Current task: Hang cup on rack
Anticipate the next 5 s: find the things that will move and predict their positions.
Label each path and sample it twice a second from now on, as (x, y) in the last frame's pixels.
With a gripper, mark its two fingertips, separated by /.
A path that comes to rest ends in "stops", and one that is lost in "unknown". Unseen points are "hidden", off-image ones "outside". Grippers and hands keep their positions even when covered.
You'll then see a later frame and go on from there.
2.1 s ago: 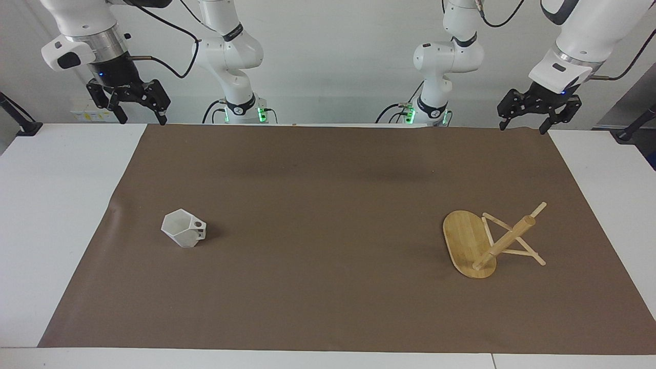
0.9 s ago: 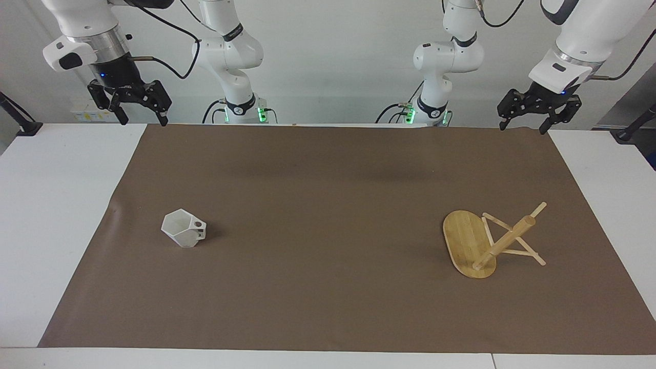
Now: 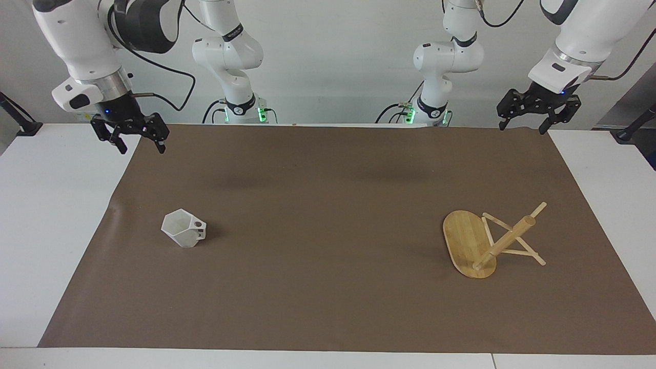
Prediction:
white hexagonal cup: (183, 228) (183, 228) (183, 228) (183, 228) (184, 228) (186, 226) (204, 214) (231, 186) (270, 169) (326, 153) (374, 135)
robot's left gripper: (504, 127)/(541, 130) (503, 127)/(541, 130) (504, 127)/(542, 131) (504, 128)/(542, 131) (504, 128)/(542, 131) (506, 128)/(543, 131) (506, 128)/(544, 131) (504, 128)/(541, 131) (500, 128)/(538, 132) (491, 129)/(527, 136) (470, 136)/(504, 154)
robot's right gripper: (126, 152)/(162, 151) (137, 193)/(170, 192) (137, 223)/(170, 222) (148, 228)/(178, 228) (155, 231)/(176, 231) (172, 228)/(173, 228) (189, 219)/(190, 219) (218, 189)/(219, 188) (254, 174)/(255, 174) (312, 163)/(313, 162) (358, 147)/(359, 146)

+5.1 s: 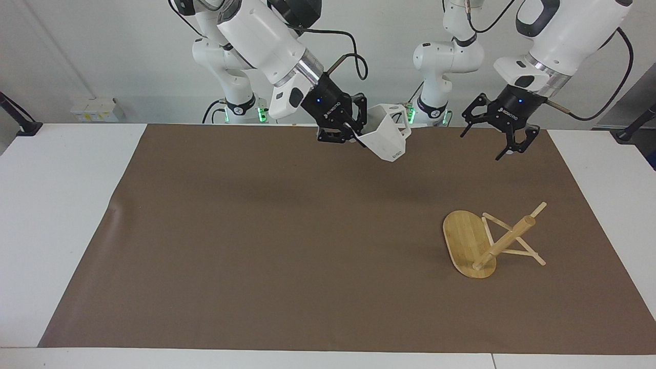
white hexagonal cup: (384, 131) (410, 123) (415, 119) (419, 115) (423, 113) stops
robot's left gripper: (464, 136)/(497, 157) (456, 134)/(484, 158) (447, 131)/(471, 157) (444, 129)/(468, 155) (458, 131)/(484, 156) (452, 129)/(478, 155) (438, 124)/(459, 150) (425, 117)/(443, 142) (425, 122)/(438, 140) stops
robot's right gripper: (365, 144)/(366, 143) (391, 137)/(392, 136) (397, 133)/(398, 132) (402, 129)/(403, 128) (405, 127)/(406, 126) (407, 126)/(408, 125) (407, 127)/(408, 126) (407, 128)/(408, 127) (406, 129)/(407, 128) (404, 131)/(409, 127) (389, 140)/(417, 113)

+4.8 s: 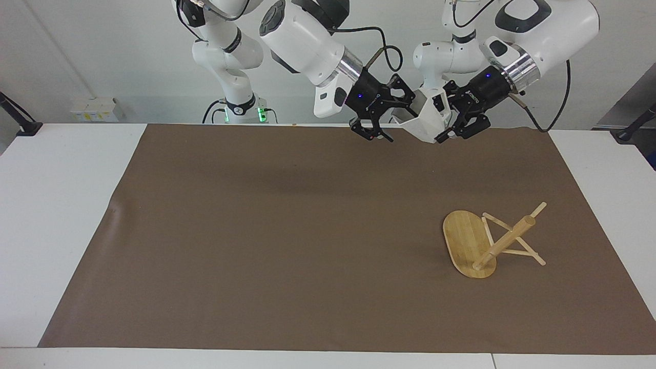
white hexagonal cup: (424, 114) (424, 116) (428, 136) (429, 161) (436, 189) (444, 207) (461, 222) (472, 229) (494, 233) (493, 235) (489, 238)
robot's left gripper: (425, 122)/(438, 140) (427, 125)/(442, 143) (431, 140)/(449, 157) (427, 162)/(448, 176) (430, 184)/(451, 197) (433, 197)/(454, 208) (451, 211)/(474, 222) (455, 217)/(478, 226) (475, 220)/(498, 228) (472, 222)/(491, 228) (468, 222)/(483, 225)
robot's right gripper: (394, 138)/(416, 118) (386, 142)/(415, 115) (349, 136)/(379, 110) (269, 129)/(303, 113) (192, 144)/(228, 142) (142, 142)/(179, 147) (144, 138)/(178, 144) (171, 135)/(204, 143) (153, 135)/(187, 141) (155, 135)/(189, 140) (136, 134)/(171, 138)

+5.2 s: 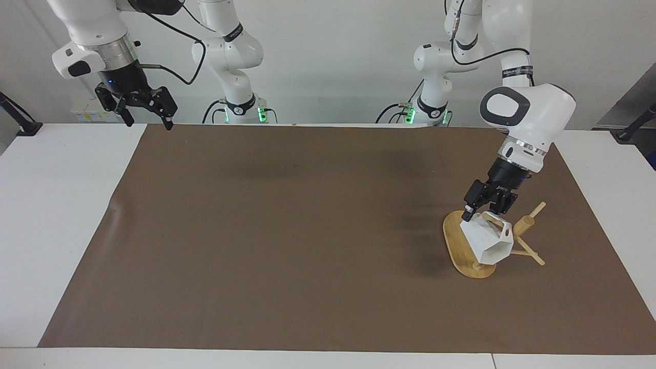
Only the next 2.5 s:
robot's left gripper: (468, 221)/(485, 224) (467, 208)/(492, 216) (487, 170)/(519, 176) (502, 135)/(539, 138) (497, 129)/(533, 132) (508, 128)/(543, 131)
robot's right gripper: (133, 125)/(169, 128) (126, 110)/(163, 113) (132, 115)/(168, 118) stops

